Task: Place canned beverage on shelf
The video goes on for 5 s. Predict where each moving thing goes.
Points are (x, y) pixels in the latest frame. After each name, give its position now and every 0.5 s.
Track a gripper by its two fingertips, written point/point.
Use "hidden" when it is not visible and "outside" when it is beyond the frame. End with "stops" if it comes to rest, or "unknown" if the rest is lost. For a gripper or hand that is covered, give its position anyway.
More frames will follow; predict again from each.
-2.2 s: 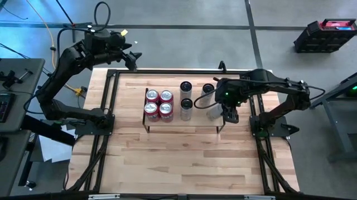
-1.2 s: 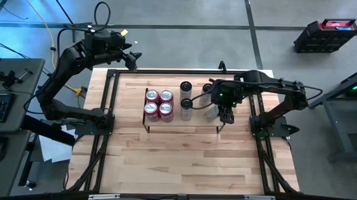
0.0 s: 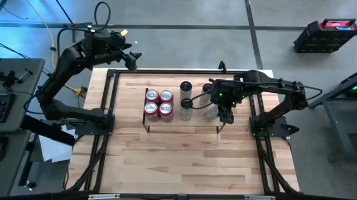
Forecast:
robot's right gripper: (217, 115)/(218, 105) (218, 115)/(219, 104) (217, 114)/(218, 104) (213, 110)/(215, 100) (212, 111)/(214, 101) (217, 101)/(219, 91) (234, 107)/(236, 96) (234, 116)/(236, 106) (224, 114)/(226, 106) (219, 116)/(220, 109) (213, 113)/(215, 107)

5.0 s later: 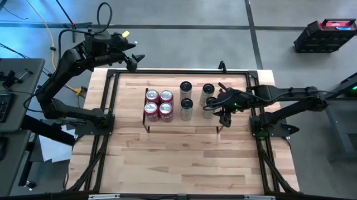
robot's left gripper: (136, 45)/(144, 55) (136, 46)/(145, 56) (141, 50)/(147, 61) (149, 61)/(153, 73) (148, 65)/(152, 78) (146, 59)/(146, 74) (146, 59)/(146, 74) (149, 57)/(149, 71) (143, 46)/(149, 59) (140, 54)/(146, 67) (150, 70)/(153, 84)
robot's right gripper: (213, 113)/(215, 107) (213, 115)/(214, 108) (213, 115)/(213, 107) (215, 114)/(216, 107) (221, 118)/(222, 111) (227, 102)/(229, 96) stops

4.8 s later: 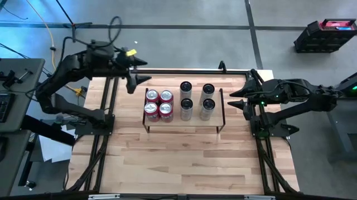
robot's left gripper: (147, 62)/(151, 76) (150, 72)/(154, 86) (154, 73)/(158, 86) (156, 72)/(161, 85) (160, 78)/(163, 90) (165, 84)/(166, 98) (165, 86)/(166, 99) (161, 85)/(163, 97) stops

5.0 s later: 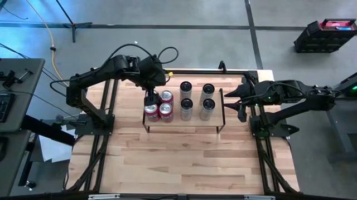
robot's left gripper: (161, 85)/(161, 98) (163, 86)/(163, 99) (164, 87)/(164, 100) (167, 85)/(167, 98) (166, 83)/(167, 96) (167, 83)/(168, 95) (166, 77)/(169, 86) (166, 78)/(171, 86) (169, 82)/(174, 90) (167, 85)/(172, 93) (164, 82)/(169, 91)

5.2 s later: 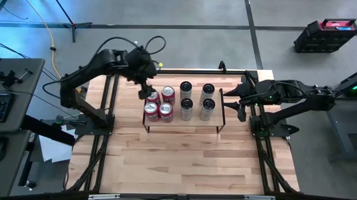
robot's left gripper: (154, 79)/(157, 91) (150, 82)/(151, 96) (152, 88)/(152, 101) (153, 85)/(154, 98) (153, 85)/(153, 98) (153, 92)/(153, 105) (155, 98)/(155, 112) (152, 101)/(153, 114) (151, 102)/(151, 115) (154, 99)/(153, 113) (158, 102)/(157, 116)

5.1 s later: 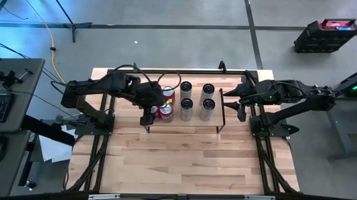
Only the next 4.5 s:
robot's left gripper: (158, 103)/(158, 117) (161, 105)/(160, 117) (162, 103)/(162, 114) (164, 101)/(165, 112) (164, 100)/(166, 112) (164, 103)/(165, 114) (161, 88)/(163, 99) (160, 82)/(162, 94) (163, 85)/(164, 97) (166, 87)/(167, 99)

